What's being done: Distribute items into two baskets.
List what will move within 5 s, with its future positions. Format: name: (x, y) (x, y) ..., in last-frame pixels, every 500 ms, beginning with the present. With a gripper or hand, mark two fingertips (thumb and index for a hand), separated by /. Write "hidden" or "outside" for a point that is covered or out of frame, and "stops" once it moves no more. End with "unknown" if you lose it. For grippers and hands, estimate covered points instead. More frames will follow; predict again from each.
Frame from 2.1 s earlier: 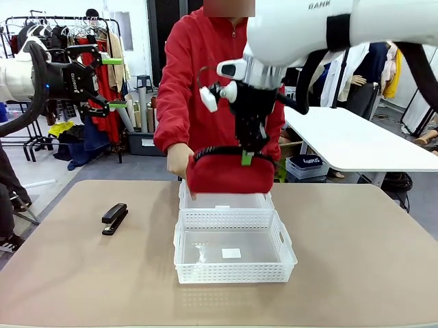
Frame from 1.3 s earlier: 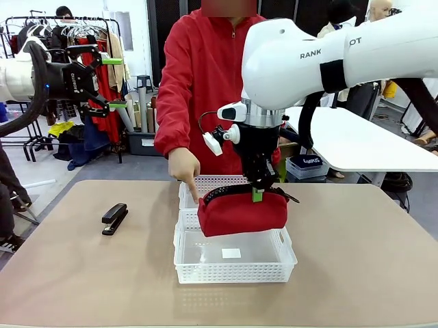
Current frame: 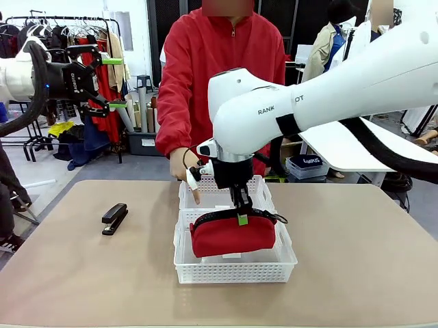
red zippered pouch: (233, 234) (225, 235) (224, 242) stops
hand on the left: (196, 177)/(198, 203) (193, 177)/(196, 203) (193, 177)/(195, 203) (192, 178)/(194, 204) (191, 179)/(193, 205) (190, 180)/(192, 206) (187, 159)/(191, 177) (180, 154)/(182, 161) (174, 181)/(170, 187) stops
robot's right gripper: (243, 221)/(244, 224) (234, 224)/(234, 226) (230, 222)/(233, 231) (229, 213)/(234, 231) (231, 205)/(235, 224) (231, 207)/(236, 226) (242, 202)/(244, 212) (291, 179)/(290, 178) (322, 179)/(313, 171) (316, 181)/(307, 174) (319, 172)/(309, 158)

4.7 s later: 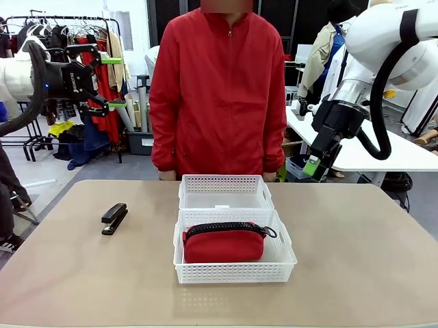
hand on the left: (174, 181)/(170, 187) (174, 181)/(170, 188) (174, 181)/(170, 188) (174, 181)/(170, 188) (175, 181)/(171, 188) (176, 181)/(172, 188) (177, 181)/(173, 187) (174, 177)/(168, 184) (149, 157)/(135, 169) (136, 163)/(119, 181) (135, 173)/(118, 194)
robot's right gripper: (316, 181)/(307, 174) (328, 153)/(318, 131) (331, 114)/(325, 83) (322, 99)/(323, 65) (322, 95)/(326, 60) (322, 96)/(327, 60) (322, 98)/(327, 62) (325, 99)/(331, 61) (324, 100)/(330, 63) (324, 107)/(328, 70) (324, 108)/(328, 71)

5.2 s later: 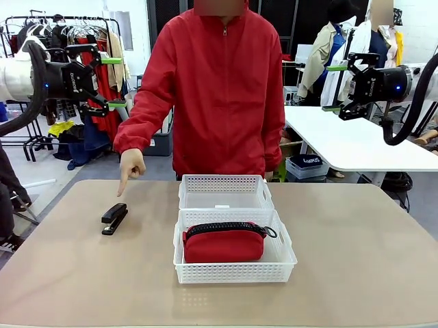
hand on the left: (135, 174)/(118, 195) (141, 174)/(126, 196) (145, 175)/(130, 197) (147, 175)/(133, 197) (149, 175)/(135, 197) (151, 175)/(136, 198) (151, 175)/(137, 198) (151, 175)/(136, 197) (152, 175)/(135, 196) (153, 174)/(137, 196) (156, 174)/(139, 195)
robot's left gripper: (122, 65)/(127, 103) (122, 65)/(127, 103) (123, 70)/(125, 108) (124, 106)/(103, 133) (104, 152)/(74, 157) (108, 159)/(79, 161) (105, 160)/(75, 161) (112, 178)/(82, 178) (117, 195)/(88, 193) (122, 208)/(94, 206) (126, 213)/(98, 212)

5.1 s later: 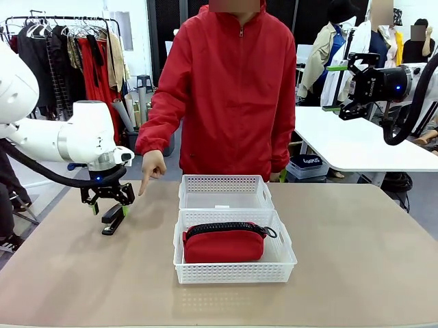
black stapler: (114, 219) (112, 219) (110, 219) (109, 213) (112, 186) (118, 152) (118, 121) (116, 94) stops
hand on the left: (156, 174)/(140, 195) (156, 172)/(140, 193) (156, 170)/(140, 191) (155, 169)/(139, 190) (153, 167)/(137, 187) (152, 166)/(135, 186) (159, 161)/(147, 176) (171, 154)/(168, 160) (179, 176)/(175, 181) (179, 175)/(176, 181) (182, 170)/(181, 179)
robot's left gripper: (125, 215)/(98, 213) (119, 221)/(102, 220) (114, 222)/(105, 221) (113, 218)/(103, 218) (117, 188)/(107, 189) (125, 154)/(114, 154) (126, 111)/(114, 111) (122, 90)/(110, 90) stops

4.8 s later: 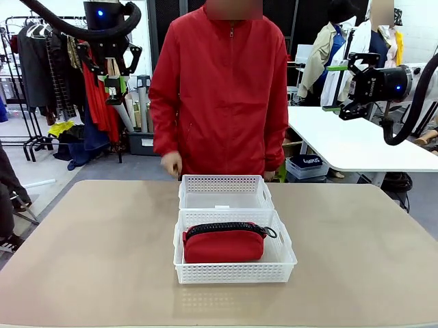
black stapler: (116, 91) (116, 91) (116, 91) (116, 91) (130, 104) (157, 109) (182, 114) (188, 129) (197, 146) (210, 166) (215, 173)
hand on the left: (179, 172)/(177, 178) (187, 167)/(186, 180) (194, 163)/(195, 182) (194, 160)/(196, 181) (194, 159)/(196, 181) (195, 159)/(198, 179) (196, 158)/(199, 178) (195, 157)/(197, 178) stops
robot's left gripper: (123, 92)/(110, 92) (123, 92)/(110, 92) (123, 92)/(110, 92) (123, 92)/(110, 92) (134, 109)/(124, 107) (169, 114)/(163, 111) (179, 116)/(174, 112) (181, 121)/(176, 117) (197, 151)/(194, 148) (207, 169)/(206, 165) (213, 176)/(212, 172)

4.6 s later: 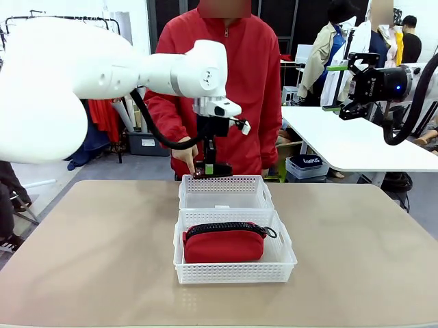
black stapler: (213, 169) (215, 174) (218, 179) (220, 184) (221, 190) (222, 195) (223, 199) stops
robot's left gripper: (209, 173)/(209, 169) (213, 177)/(212, 173) (214, 180)/(214, 176) (217, 188)/(217, 184) (215, 196)/(215, 191) (219, 202)/(219, 198) (221, 204)/(221, 197) (222, 202)/(223, 191) stops

